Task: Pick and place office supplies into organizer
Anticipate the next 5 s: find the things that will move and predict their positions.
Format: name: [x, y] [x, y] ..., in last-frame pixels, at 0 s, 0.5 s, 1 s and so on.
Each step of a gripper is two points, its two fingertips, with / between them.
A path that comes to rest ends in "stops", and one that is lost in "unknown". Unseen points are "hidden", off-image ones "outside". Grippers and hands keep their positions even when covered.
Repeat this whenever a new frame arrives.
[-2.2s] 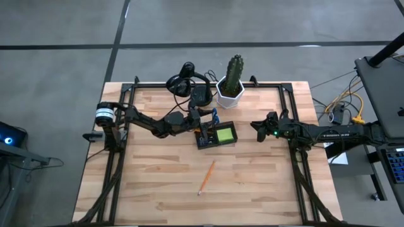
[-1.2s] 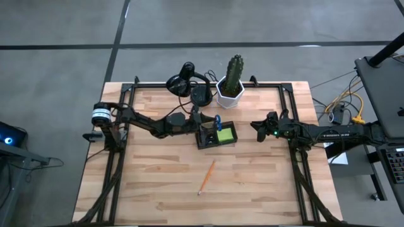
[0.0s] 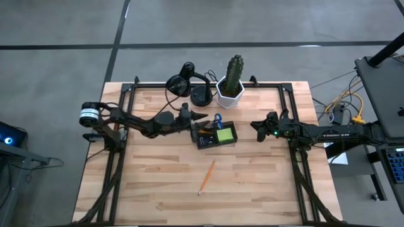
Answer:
blue-handled scissors: [217, 122] [217, 122] [217, 122] [217, 122] [221, 123] [236, 127] [260, 126] stops
robot's left gripper: [207, 115]/[209, 120] [210, 120]/[210, 126] [216, 117]/[214, 128] [220, 120]/[217, 131] [218, 118]/[213, 128] [218, 112]/[214, 122] [212, 107]/[211, 118] [196, 105]/[197, 115] [186, 110]/[188, 119] stops
robot's right gripper: [250, 124]/[251, 123] [250, 124]/[251, 123] [250, 124]/[251, 123] [250, 124]/[251, 123] [250, 124]/[251, 123] [250, 125]/[251, 124] [250, 124]/[251, 123] [257, 116]/[261, 112] [257, 111]/[262, 109] [265, 125]/[267, 120] [272, 128]/[274, 122]

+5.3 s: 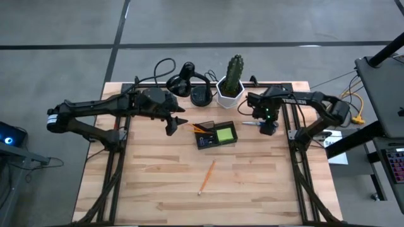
blue-handled scissors: [261, 126] [261, 126] [261, 126] [261, 126] [261, 126] [257, 121] [251, 115] [238, 112] [225, 110] [220, 113] [213, 117]
robot's left gripper: [185, 111]/[187, 120] [185, 111]/[187, 120] [185, 113]/[187, 123] [184, 114]/[187, 123] [183, 113]/[186, 122] [183, 113]/[186, 122] [183, 113]/[186, 122] [183, 113]/[185, 122] [174, 107]/[176, 116] stops
robot's right gripper: [269, 129]/[271, 122] [272, 130]/[273, 124] [270, 130]/[272, 124] [272, 131]/[273, 126] [272, 129]/[273, 128] [270, 128]/[271, 127] [261, 123]/[262, 122] [242, 114]/[243, 112] [232, 108]/[233, 105] [231, 105]/[231, 103] [215, 117]/[216, 115]

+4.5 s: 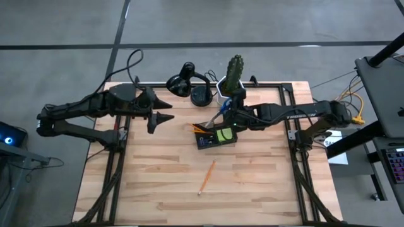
blue-handled scissors: [220, 113] [213, 117] [206, 107] [207, 102] [209, 98] [210, 95] [211, 91] [210, 91] [210, 90] [209, 87] [208, 84]
robot's left gripper: [172, 106]/[173, 115] [174, 106]/[176, 115] [180, 96]/[181, 106] [196, 93]/[198, 103] [203, 98]/[204, 109] [203, 98]/[206, 109] [203, 93]/[206, 103] [205, 91]/[209, 102] [205, 91]/[209, 101] [206, 93]/[208, 98] [207, 95]/[207, 96]
robot's right gripper: [231, 105]/[231, 103] [215, 117]/[216, 115] [204, 111]/[205, 109] [208, 100]/[210, 98] [208, 100]/[210, 98] [209, 95]/[210, 93] stops

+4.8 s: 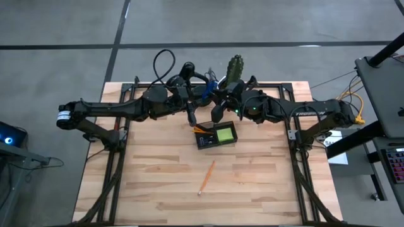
blue-handled scissors: [209, 84] [208, 83] [207, 80] [205, 79] [200, 78] [198, 78] [198, 80] [199, 81] [199, 81] [208, 84] [213, 86]
robot's left gripper: [207, 94]/[207, 96] [206, 95]/[206, 95] [204, 92]/[204, 93] [203, 90]/[203, 91] [196, 93]/[196, 94] [193, 95]/[193, 96] [192, 95]/[192, 95] [189, 101]/[189, 102] [190, 100]/[190, 100] [199, 102]/[199, 102] [204, 105]/[204, 105]
robot's right gripper: [208, 94]/[209, 93] [208, 95]/[209, 93] [208, 96]/[212, 91] [208, 98]/[212, 92] [217, 108]/[219, 100] [219, 111]/[220, 103] [216, 105]/[216, 98] [212, 105]/[213, 100] [208, 106]/[209, 104] [207, 104]/[208, 101] [208, 100]/[209, 97]

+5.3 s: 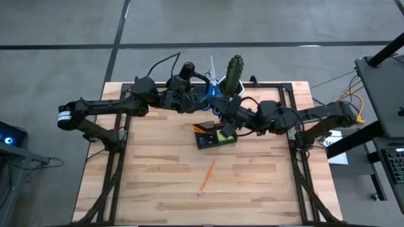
blue-handled scissors: [213, 86] [213, 86] [217, 87] [222, 87] [222, 94] [218, 102] [211, 110] [207, 116] [205, 118] [205, 120] [198, 126]
robot's left gripper: [204, 104]/[204, 104] [204, 104]/[204, 104] [204, 104]/[202, 104] [201, 94]/[197, 99] [192, 98]/[190, 104] [180, 94]/[180, 101] stops
robot's right gripper: [206, 101]/[207, 98] [204, 96]/[204, 94] [206, 92]/[206, 92] [215, 84]/[216, 83] [215, 93]/[215, 92] [207, 103]/[207, 102] [203, 112]/[204, 112] [203, 115]/[203, 115] [203, 117]/[203, 117] [201, 120]/[204, 116] [197, 120]/[201, 115]

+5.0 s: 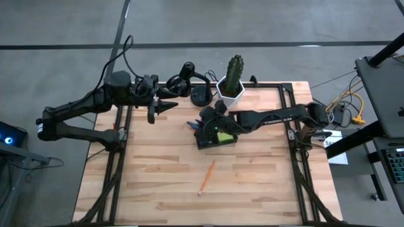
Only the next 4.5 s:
orange pencil: [206, 178] [206, 178] [206, 178] [206, 178] [206, 178] [206, 178] [206, 178] [207, 178] [207, 175] [205, 169]
robot's left gripper: [177, 95]/[177, 102] [175, 98]/[175, 105] [167, 104]/[168, 110] [164, 105]/[164, 111] [163, 108]/[164, 114] stops
robot's right gripper: [197, 120]/[201, 115] [194, 126]/[197, 121] [203, 159]/[201, 151] [204, 179]/[200, 172] [208, 183]/[204, 178] [209, 178]/[204, 174] [210, 177]/[205, 174] [210, 177]/[208, 175] [209, 175]/[209, 175] [206, 171]/[206, 171]

